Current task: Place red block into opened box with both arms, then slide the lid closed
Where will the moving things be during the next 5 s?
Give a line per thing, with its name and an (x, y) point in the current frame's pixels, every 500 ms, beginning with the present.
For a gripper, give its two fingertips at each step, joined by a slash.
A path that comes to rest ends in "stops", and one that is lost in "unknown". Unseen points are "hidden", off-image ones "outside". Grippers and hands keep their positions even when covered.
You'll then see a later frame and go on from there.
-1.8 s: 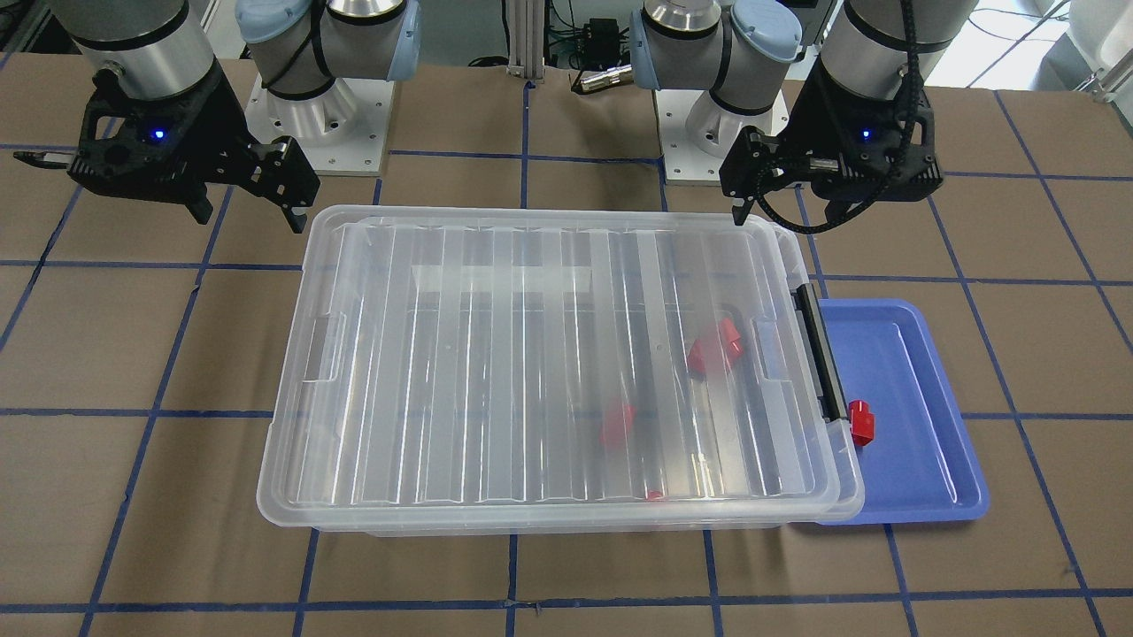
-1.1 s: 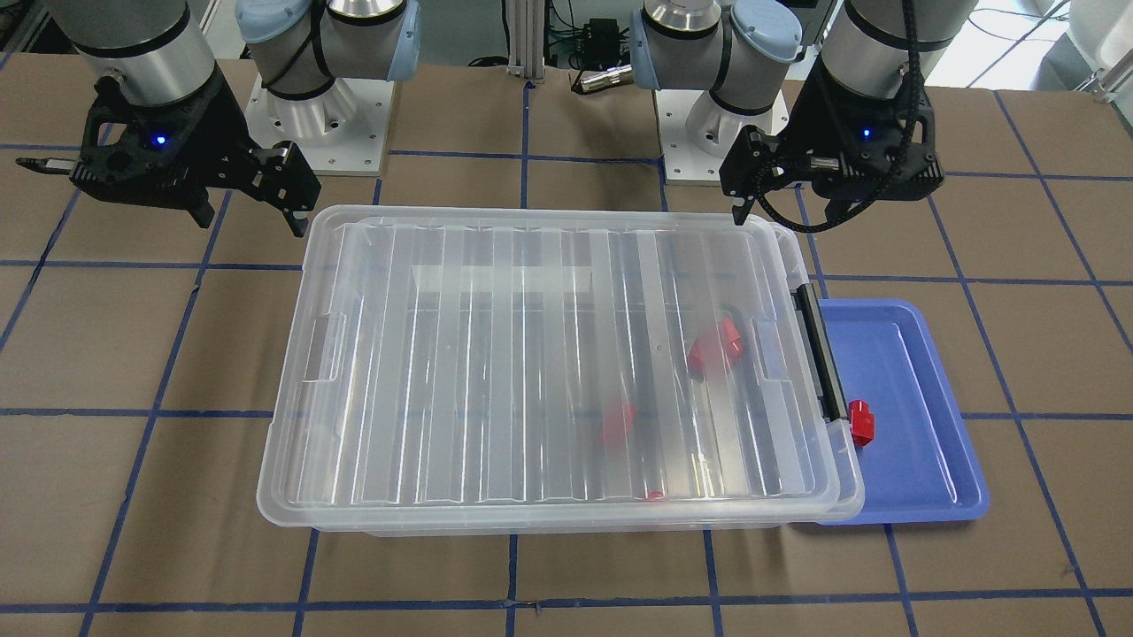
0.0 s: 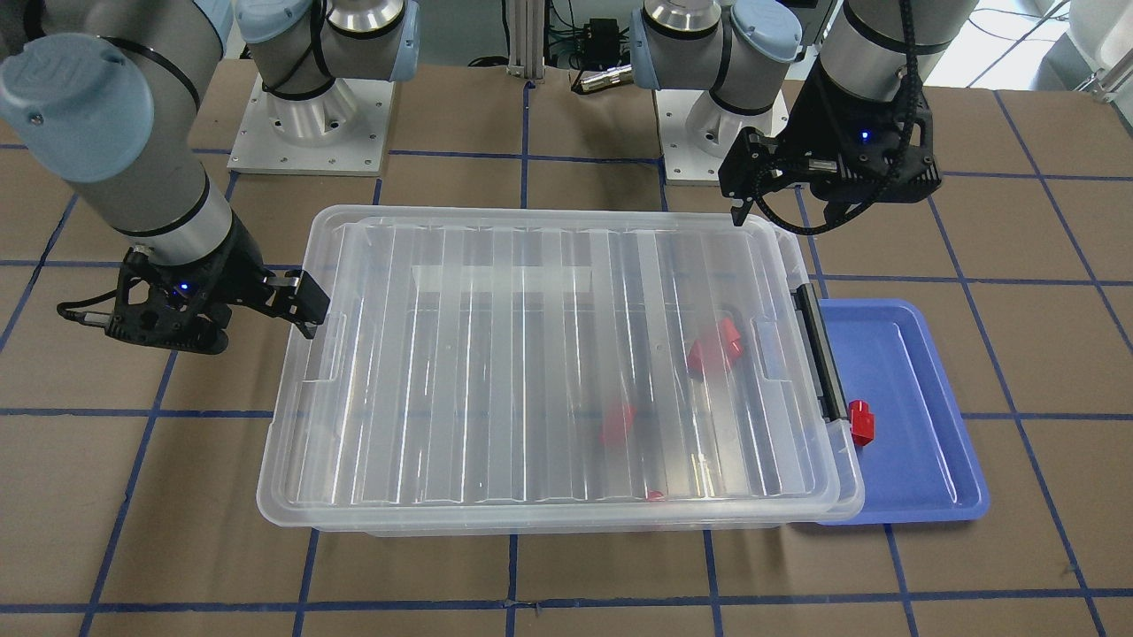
clear plastic lid: (547, 361) (547, 361) (538, 361) (514, 362) (477, 363) (424, 363) (399, 362) (374, 361) (356, 361) stops
robot's left gripper: (823, 222)/(739, 221) (821, 225)/(737, 224) (815, 239)/(731, 237) (887, 261)/(811, 267) (951, 340)/(884, 339) (943, 395)/(881, 382) (930, 416)/(871, 401) (898, 413)/(843, 398) (884, 419)/(831, 404) (867, 424)/(829, 413) (871, 431)/(848, 425)
robot's right gripper: (309, 328)/(229, 317) (308, 341)/(230, 330) (309, 346)/(232, 335) (283, 351)/(205, 338) (240, 358)/(161, 340) (180, 356)/(98, 341) (127, 353)/(40, 342) (105, 349)/(16, 341) (98, 345)/(8, 336) (81, 319)/outside (150, 298)/(51, 288)

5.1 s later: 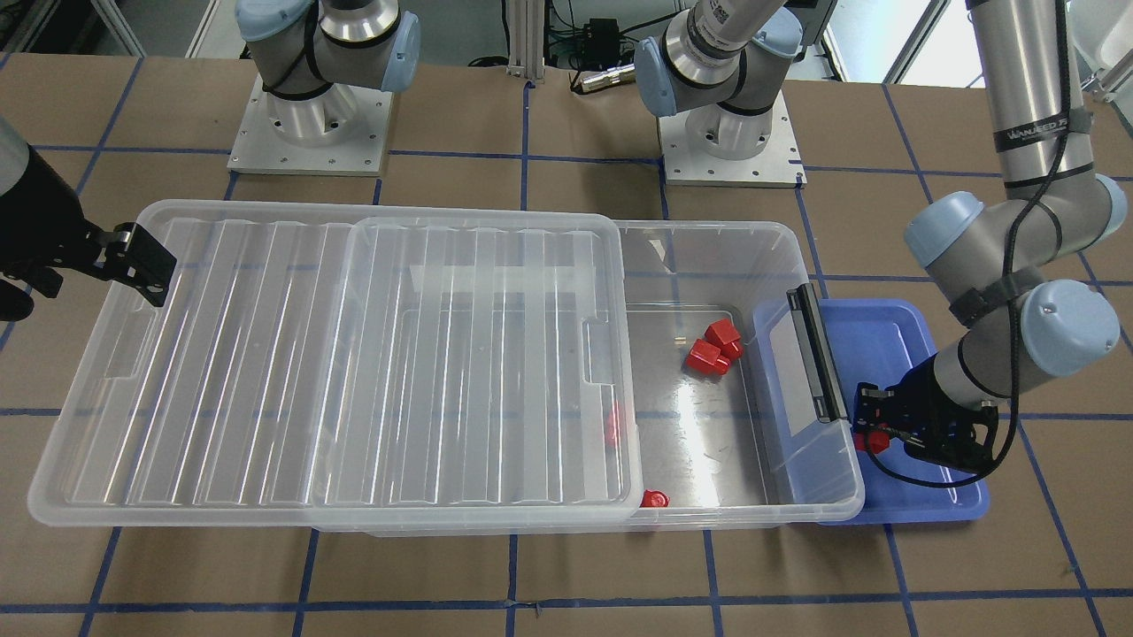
red block: (875, 434) (815, 411) (755, 388) (723, 387) (717, 399) (709, 402) stops
robot's left gripper: (878, 433)/(855, 426) (924, 414)/(898, 408) (787, 370)/(758, 367) (726, 386)/(699, 385) (724, 394)/(699, 393) (718, 402)/(694, 402) (750, 405)/(685, 405) (785, 351)/(708, 350) (824, 266)/(737, 263) (832, 235)/(741, 225) (817, 237)/(732, 227)
robot's right gripper: (157, 297)/(58, 288) (148, 292)/(48, 281) (134, 275)/(30, 262) (128, 274)/(24, 261) (120, 272)/(18, 258) (118, 271)/(17, 257) (117, 272)/(16, 257) (117, 272)/(15, 258) (80, 286)/outside (49, 313)/outside (13, 350)/outside

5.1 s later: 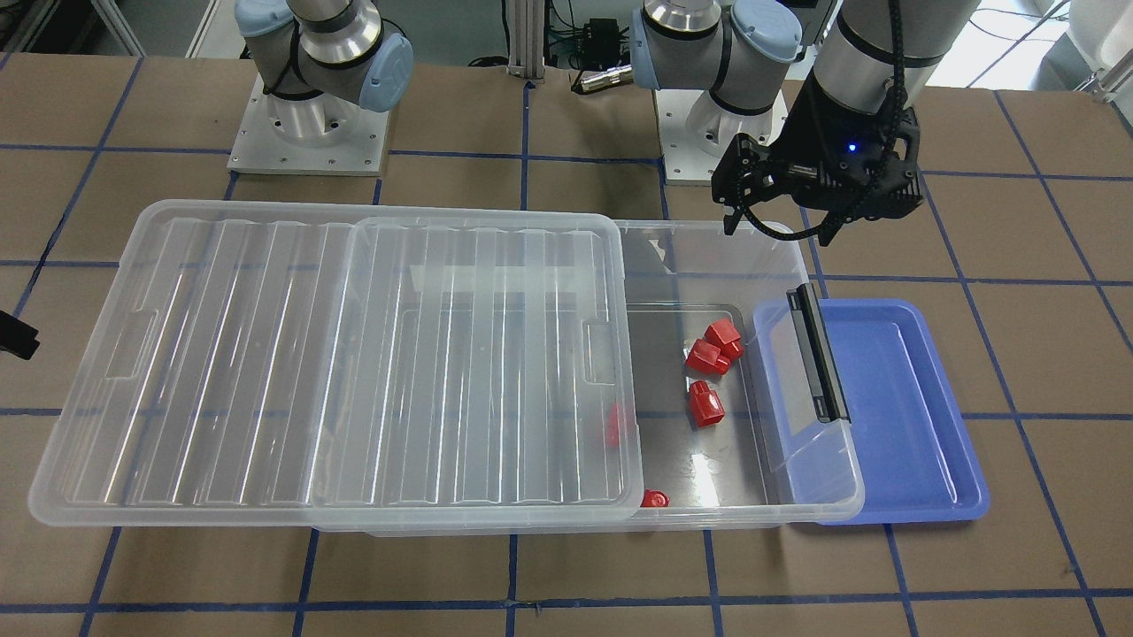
clear plastic lid: (356, 361) (365, 362) (374, 362) (412, 363) (475, 363) (524, 363) (550, 363) stops
robot's left gripper: (817, 239)/(731, 229) (824, 230)/(737, 220) (826, 215)/(738, 204) stops
robot's right gripper: (22, 349)/outside (62, 338)/outside (90, 338)/(10, 318) (132, 344)/(51, 329) (200, 354)/(121, 336) (259, 356)/(183, 338) (283, 355)/(207, 337) (273, 358)/(195, 341) (228, 337)/(146, 314) (263, 267)/(179, 248) (308, 243)/(221, 231)

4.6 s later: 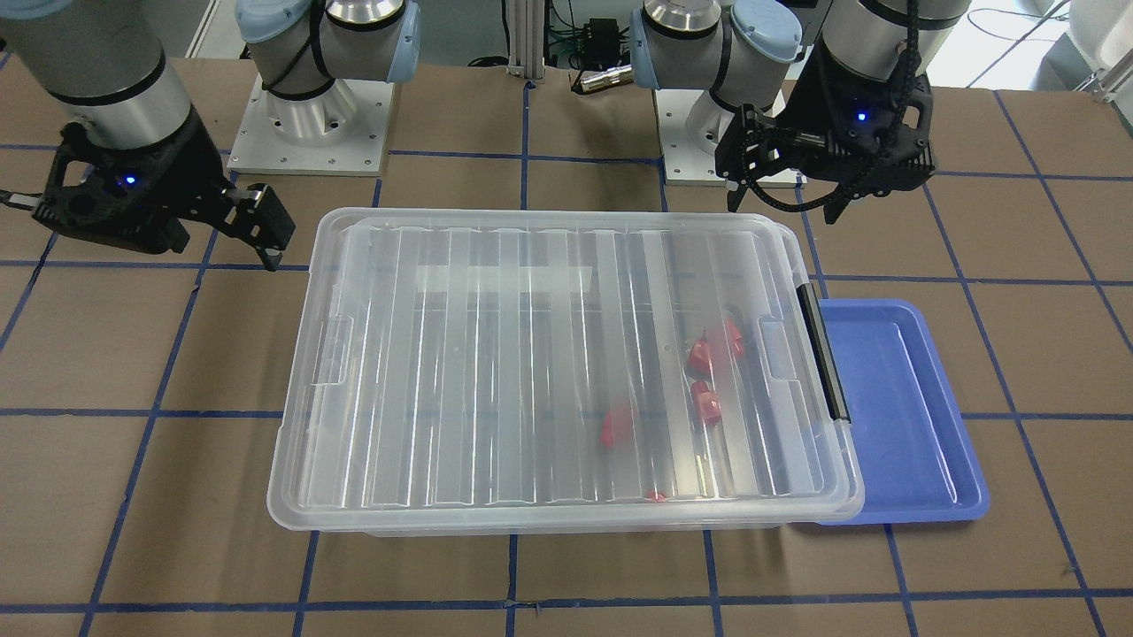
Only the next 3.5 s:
robot's right gripper: (272, 264)/(187, 246) (309, 240)/(223, 229) (309, 222)/(223, 212) stops

